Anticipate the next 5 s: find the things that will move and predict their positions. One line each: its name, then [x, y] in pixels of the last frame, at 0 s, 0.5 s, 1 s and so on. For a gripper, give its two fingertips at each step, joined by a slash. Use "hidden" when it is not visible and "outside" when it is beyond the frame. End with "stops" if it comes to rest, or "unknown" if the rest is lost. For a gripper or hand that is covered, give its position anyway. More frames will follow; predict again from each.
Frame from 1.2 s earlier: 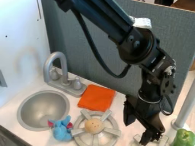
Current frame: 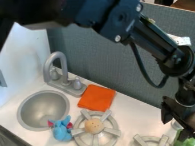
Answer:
green bell pepper: [185, 139] [185, 139] [185, 139] [185, 139] [185, 139] [184, 135] [184, 131] hidden [168, 145] [163, 145] [159, 145]
black robot gripper: [164, 123]/[180, 141] [168, 124]/[183, 141] [171, 125]/[187, 142] [177, 131]/[187, 141] [181, 136]/[185, 139] [181, 132]/[184, 134] [173, 133]/[177, 135] [162, 145]/[165, 145] [164, 145]/[168, 145] [159, 145]/[162, 145] [154, 145]/[158, 145]

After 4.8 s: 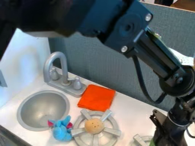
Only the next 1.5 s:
black robot gripper: [155, 144]/[158, 145] [151, 144]/[159, 145] [138, 131]/[155, 139] [120, 107]/[138, 122]

